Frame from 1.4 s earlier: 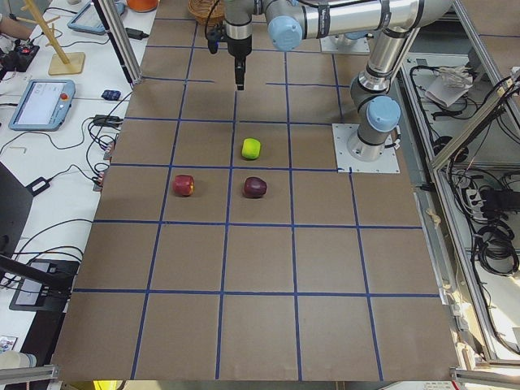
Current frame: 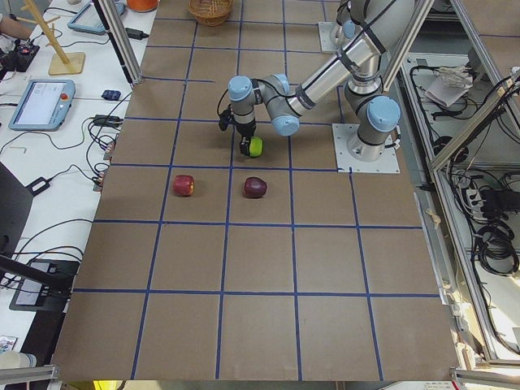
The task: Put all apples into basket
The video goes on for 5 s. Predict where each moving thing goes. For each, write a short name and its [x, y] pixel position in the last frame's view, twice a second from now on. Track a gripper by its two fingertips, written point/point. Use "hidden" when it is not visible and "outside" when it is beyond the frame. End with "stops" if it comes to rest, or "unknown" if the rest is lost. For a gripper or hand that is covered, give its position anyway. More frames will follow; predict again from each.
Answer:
green apple: [253, 147] [246, 123] [239, 99] [236, 85] [238, 82] [240, 79] [240, 79] [240, 79] [237, 72] [230, 56] [223, 39]
dark purple-red apple: [255, 188] [255, 188] [255, 188] [255, 188] [255, 188] [255, 188] [255, 188] [255, 188] [252, 179] [245, 157] [238, 136]
robot's left gripper: [248, 155]/[252, 141] [240, 136]/[239, 121] [234, 95]/[230, 81] [239, 87]/[235, 74] [229, 86]/[222, 70] [229, 108]/[227, 92] [238, 154]/[244, 135] [244, 184]/[253, 165] [248, 195]/[256, 177] [249, 195]/[256, 180] [238, 172]/[243, 157]
robot's right gripper: outside outside outside outside outside [235, 27]/[235, 17] [239, 58]/[235, 48] [242, 70]/[238, 61] [244, 77]/[239, 68] [243, 82]/[238, 73] [235, 73]/[231, 65]

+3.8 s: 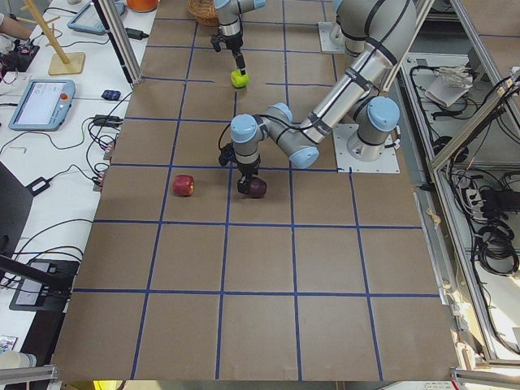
green apple: [240, 79] [233, 62] [226, 46] [219, 29] hidden hidden hidden hidden hidden hidden hidden
dark purple-red apple: [255, 188] [248, 166] [240, 144] [233, 122] [235, 99] [237, 80] stops
robot's left gripper: [247, 192]/[255, 174] [249, 196]/[256, 179] [245, 187]/[251, 173] [230, 138]/[231, 124] [230, 94]/[228, 82] [236, 91]/[232, 79] [232, 82]/[226, 67] [203, 99]/[201, 81] [182, 151]/[190, 134] [182, 191]/[192, 173] [183, 195]/[192, 177]
robot's right gripper: [243, 75]/[239, 66] [243, 80]/[239, 71] [240, 81]/[236, 73] [221, 40]/[220, 32] [209, 1]/outside outside outside outside [215, 5]/outside [231, 50]/[225, 41] [238, 71]/[232, 62]

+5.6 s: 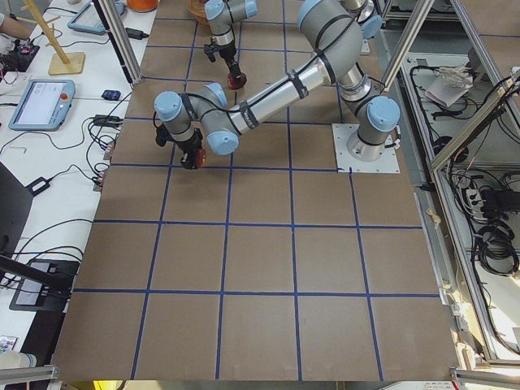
dark purple-red apple: [237, 80] [227, 55] [216, 29] [208, 8] hidden hidden hidden hidden hidden hidden hidden
red apple: [196, 158] [213, 130] [229, 102] [243, 80] [243, 80] [243, 80] [243, 80] [243, 80] [243, 80] [243, 80] [237, 70]
robot's left gripper: [203, 158]/[207, 142] [229, 117]/[229, 102] [241, 100]/[238, 87] [245, 87]/[243, 75] [243, 82]/[240, 67] [239, 72]/[236, 57] [249, 62]/[248, 45] [251, 62]/[250, 45] stops
robot's right gripper: [239, 83]/[233, 74] [238, 84]/[233, 76] [221, 57]/[219, 49] [206, 8]/outside outside outside outside [216, 13]/[214, 4] [231, 49]/[227, 41] [242, 71]/[238, 63] [246, 83]/[243, 74]

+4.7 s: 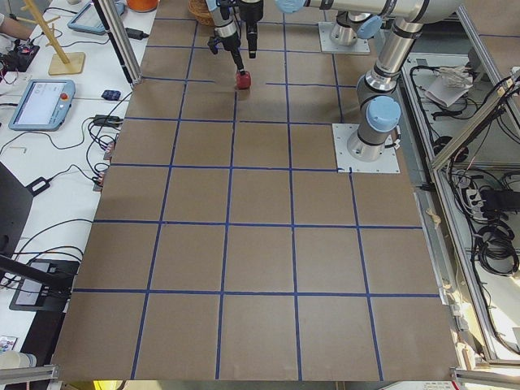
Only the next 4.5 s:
red apple: [243, 80] [235, 65] [226, 51] [220, 34] [216, 14] [214, 4] stops
robot's right gripper: [243, 75]/[240, 66] [246, 86]/[243, 76] [237, 79]/[235, 71] [216, 27]/[218, 18] [212, 5]/outside [211, 8]/outside [214, 9]/outside outside outside outside

